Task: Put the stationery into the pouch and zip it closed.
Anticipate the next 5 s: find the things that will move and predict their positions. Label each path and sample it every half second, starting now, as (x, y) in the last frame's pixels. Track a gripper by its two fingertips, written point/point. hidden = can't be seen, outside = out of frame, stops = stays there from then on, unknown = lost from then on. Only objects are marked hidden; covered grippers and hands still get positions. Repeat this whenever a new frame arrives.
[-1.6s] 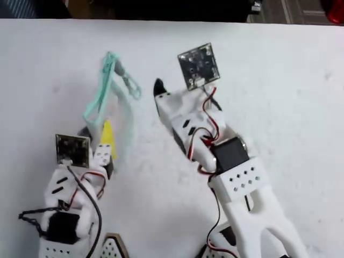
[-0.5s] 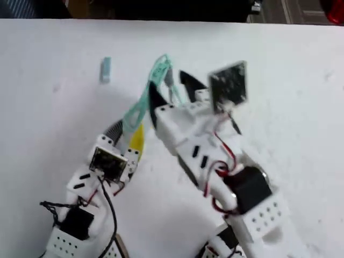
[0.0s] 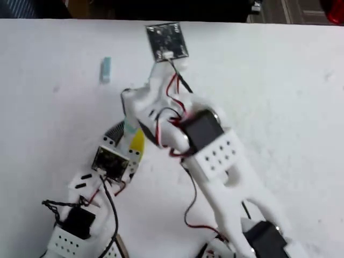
mesh pouch with teal zipper: (149, 106) (157, 100) (164, 94) (164, 97) (163, 95) (165, 96) (165, 96) (165, 96) (167, 98) (170, 101) (173, 104)
small blue and white eraser: (106, 70) (106, 70) (106, 70) hidden (106, 70) hidden hidden hidden (100, 77) (137, 120) (173, 162)
pastel pink and blue highlighter: hidden hidden (152, 98) (150, 101) (149, 99) (152, 100) (152, 100) (153, 100) (155, 103) (158, 109) (162, 114)
left gripper: (126, 120)/(142, 125) (101, 109)/(124, 114) (76, 98)/(106, 104) (92, 66)/(118, 64) (96, 72)/(112, 73) (101, 70)/(116, 75) (97, 63)/(106, 66) (84, 57)/(96, 60) (92, 80)/(104, 84) (130, 120)/(140, 126) (168, 160)/(175, 168)
right gripper: (129, 91)/(161, 81) (155, 82)/(177, 76) (180, 73)/(192, 71) (182, 78)/(195, 76) (179, 77)/(192, 75) (183, 78)/(196, 76) (183, 78)/(196, 76) (183, 78)/(196, 77) (182, 79)/(196, 77) (179, 78)/(193, 77) (175, 78)/(190, 77)

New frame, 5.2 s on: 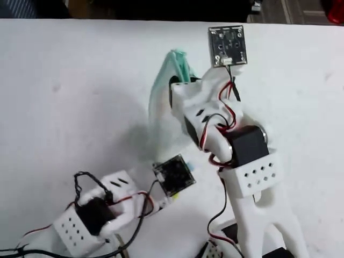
mesh pouch with teal zipper: (172, 106) (169, 107) (164, 106) (151, 97) (142, 96) (133, 94) (129, 93) (133, 98) (133, 107) (130, 112) (120, 112)
small blue and white eraser: (181, 172) hidden hidden (153, 183) stops
pastel pink and blue highlighter: (161, 117) (158, 116) (153, 112) (140, 98) hidden hidden hidden hidden hidden (127, 134) (121, 132)
left gripper: (172, 164)/(186, 183) (162, 151)/(182, 173) (149, 138)/(175, 161) (131, 127)/(158, 142) (126, 125)/(153, 137) (121, 122)/(148, 132) (117, 120)/(143, 127) (113, 120)/(133, 122) (107, 124)/(123, 125) (103, 126)/(115, 126) (92, 124)/(104, 122)
right gripper: (175, 77)/(190, 77) (170, 78)/(186, 79) (165, 79)/(181, 80) (154, 81)/(169, 82) (141, 75)/(155, 75) (129, 70)/(142, 69) (122, 69)/(134, 67) (125, 76)/(141, 72) (122, 83)/(147, 76) (126, 84)/(149, 73) (146, 126)/(154, 107)

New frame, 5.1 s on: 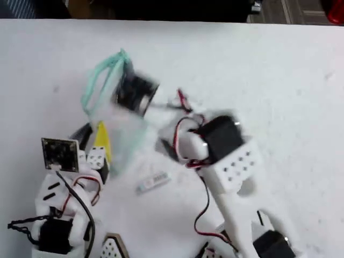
mesh pouch with teal zipper: (117, 111) (97, 108) (97, 108) (100, 107) (119, 111) (131, 120) (134, 124) (134, 123) (132, 122) stops
small blue and white eraser: (154, 183) (154, 183) hidden hidden (171, 84) (138, 79) (119, 83) (120, 87) (121, 84) (122, 81) hidden
pastel pink and blue highlighter: (119, 132) (102, 128) (102, 128) (104, 127) (119, 128) hidden hidden hidden hidden hidden hidden
left gripper: (90, 123)/(102, 121) (73, 123)/(83, 120) (73, 123)/(83, 120) (76, 122)/(86, 120) (94, 124)/(105, 124) (106, 131)/(126, 134) (109, 133)/(134, 139) (109, 133)/(134, 139) (109, 132)/(135, 137) (109, 132)/(136, 136) (109, 132)/(136, 135)
right gripper: (150, 137)/(156, 116) (150, 189)/(152, 168) (150, 189)/(150, 173) (149, 182)/(149, 171) (159, 121)/(166, 112) (132, 84)/(145, 75) (112, 89)/(127, 80) (112, 89)/(127, 79) (108, 79)/(125, 68) (104, 70)/(122, 56) (106, 70)/(125, 58)

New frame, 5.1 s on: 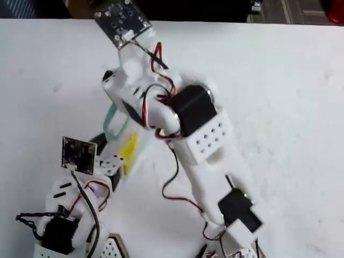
mesh pouch with teal zipper: (130, 121) (130, 122) (129, 122) (125, 127) (125, 127) (124, 126) (123, 125) (125, 124) (134, 120) (154, 101) (165, 97)
left gripper: (109, 132)/(137, 134) (109, 132)/(138, 135) (107, 132)/(135, 134) (106, 131)/(134, 135) (105, 131)/(133, 135) (105, 131)/(133, 135) (105, 131)/(133, 135) (107, 132)/(138, 138) (104, 134)/(139, 143) (91, 129)/(128, 134) (90, 126)/(126, 131)
right gripper: (107, 71)/(126, 61) (112, 76)/(124, 69) (113, 82)/(124, 75) (116, 107)/(127, 100) (114, 111)/(125, 104) (106, 103)/(121, 97) (105, 101)/(119, 95) (110, 100)/(120, 95) (123, 96)/(131, 90) (148, 84)/(153, 76) (160, 89)/(164, 80)

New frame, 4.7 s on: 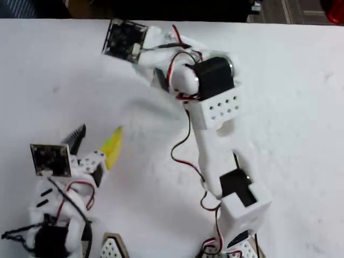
mesh pouch with teal zipper: (164, 89) (166, 102) (169, 116) (170, 127) (168, 128) (165, 133) (161, 141) (153, 150) (155, 148) (151, 138) (146, 127)
pastel pink and blue highlighter: hidden hidden hidden (169, 113) hidden hidden hidden (150, 141) hidden hidden hidden
left gripper: (84, 124)/(121, 126) (94, 127)/(130, 135) (104, 130)/(138, 144) (113, 134)/(146, 152) (123, 141)/(155, 161) (114, 140)/(148, 162) (94, 134)/(132, 158) (113, 129)/(144, 163) (129, 132)/(152, 164) (130, 130)/(149, 153) (127, 126)/(143, 139)
right gripper: (160, 79)/(164, 70) (161, 96)/(165, 86) (162, 112)/(165, 102) (163, 125)/(165, 115) (161, 125)/(164, 114) (160, 135)/(162, 122) (159, 153)/(160, 137) (150, 163)/(148, 150) (146, 158)/(143, 145) (147, 153)/(149, 136) (149, 148)/(158, 124)

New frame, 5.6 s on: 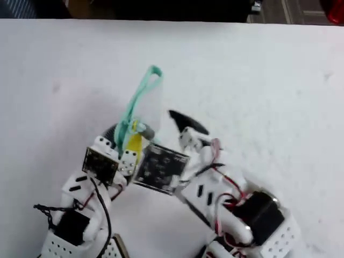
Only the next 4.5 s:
mesh pouch with teal zipper: (141, 113) (140, 113) (140, 114) (140, 115) (143, 117) (146, 119) (146, 117) (145, 115) (148, 115) (152, 114)
left gripper: (124, 122)/(136, 122) (123, 123)/(136, 124) (123, 123)/(135, 126) (122, 124)/(137, 132) (125, 127)/(139, 134) (128, 128)/(140, 133) (128, 127)/(140, 130) (129, 126)/(140, 129) (130, 128)/(142, 131) (132, 130)/(144, 133)
right gripper: (152, 142)/(169, 111) (141, 133)/(152, 112) (130, 124)/(136, 114) (134, 111)/(140, 105) (138, 103)/(144, 98) (144, 96)/(149, 91) (149, 84)/(154, 78) (157, 72)/(162, 66) (173, 67)/(177, 62) (188, 62)/(192, 57)

